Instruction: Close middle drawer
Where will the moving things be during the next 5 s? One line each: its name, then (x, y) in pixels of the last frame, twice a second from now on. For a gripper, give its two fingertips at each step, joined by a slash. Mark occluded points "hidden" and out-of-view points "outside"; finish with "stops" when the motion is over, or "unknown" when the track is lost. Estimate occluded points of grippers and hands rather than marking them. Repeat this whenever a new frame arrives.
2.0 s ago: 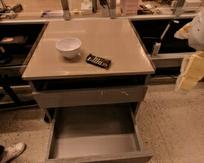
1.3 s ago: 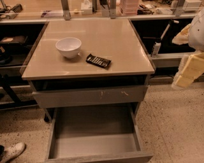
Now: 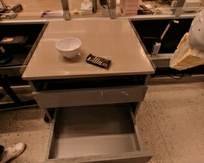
robot gripper: (171, 66)/(171, 62) (170, 72)/(170, 68) (169, 89)/(170, 84) (168, 110)/(169, 105) (167, 120)/(167, 115) (164, 128)/(165, 122) (161, 138)/(161, 133) (161, 144)/(162, 139) (157, 151)/(157, 146) (150, 159)/(151, 153) (147, 162)/(148, 157)

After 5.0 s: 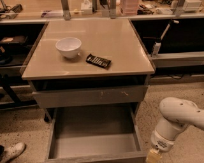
grey wooden drawer: (95, 134) (95, 134) (95, 134) (95, 134) (95, 134) (95, 134) (95, 134) (95, 134) (94, 133) (94, 131) (94, 124)
robot gripper: (147, 162)/(148, 157) (144, 162)/(145, 161) (143, 162)/(144, 162) (142, 162)/(143, 162) (142, 162)/(143, 161) (142, 162)/(143, 161) (141, 162)/(141, 161) (139, 162)/(139, 160) (138, 162)/(139, 159) (139, 160)/(139, 156) (140, 150)/(140, 146)

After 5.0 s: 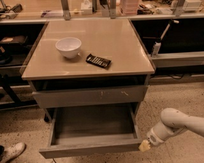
grey wooden drawer: (94, 124) (94, 124) (93, 120) (93, 116) (93, 113) (93, 110) (92, 110) (92, 106) (92, 102) (91, 100) (91, 100)
robot gripper: (140, 150)/(140, 146) (140, 149)/(140, 145) (140, 143)/(140, 139) (140, 137)/(140, 133) (139, 133)/(139, 130) (138, 130)/(138, 126) (136, 128)/(136, 124) (135, 123)/(134, 120) (135, 119)/(135, 115) (136, 115)/(135, 112) (136, 116)/(135, 112)

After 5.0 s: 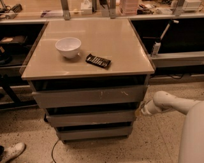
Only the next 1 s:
robot gripper: (136, 116)/(135, 112) (150, 120)/(150, 116) (164, 125)/(164, 121)

